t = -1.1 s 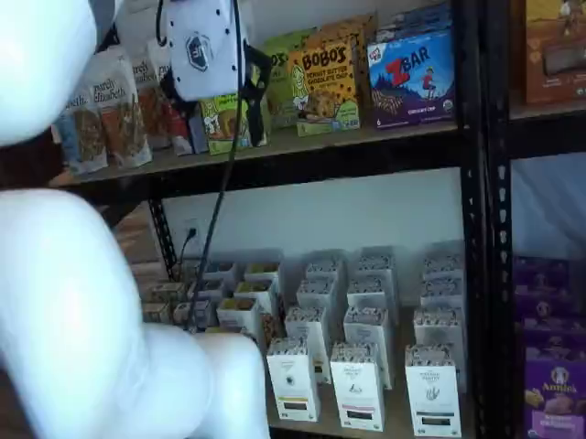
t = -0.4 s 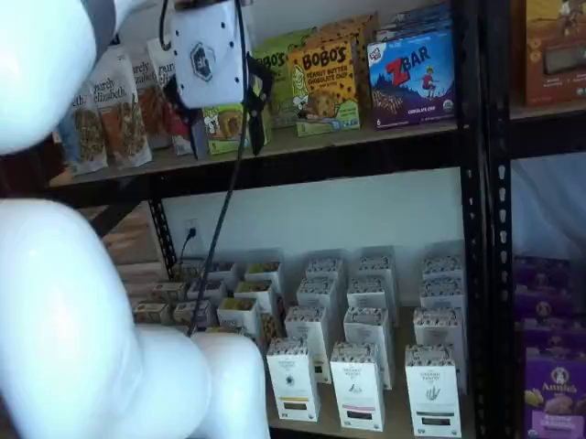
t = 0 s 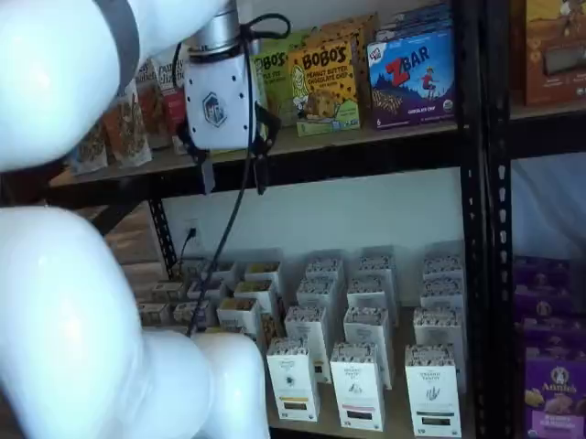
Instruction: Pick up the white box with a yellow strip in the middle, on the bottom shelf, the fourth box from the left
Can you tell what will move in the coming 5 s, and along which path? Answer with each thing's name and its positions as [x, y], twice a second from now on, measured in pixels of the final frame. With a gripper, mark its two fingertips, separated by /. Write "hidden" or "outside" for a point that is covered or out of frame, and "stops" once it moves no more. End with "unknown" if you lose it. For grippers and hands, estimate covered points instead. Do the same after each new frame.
gripper: [211, 181]/[261, 181] [218, 220]/[264, 220] [222, 244]/[266, 244] [230, 268]/[272, 269] [235, 284]/[276, 284] [244, 300]/[283, 299] [250, 315]/[288, 314] [252, 322]/[288, 322] [252, 330]/[287, 330] [253, 338]/[287, 339] [255, 344]/[288, 345]

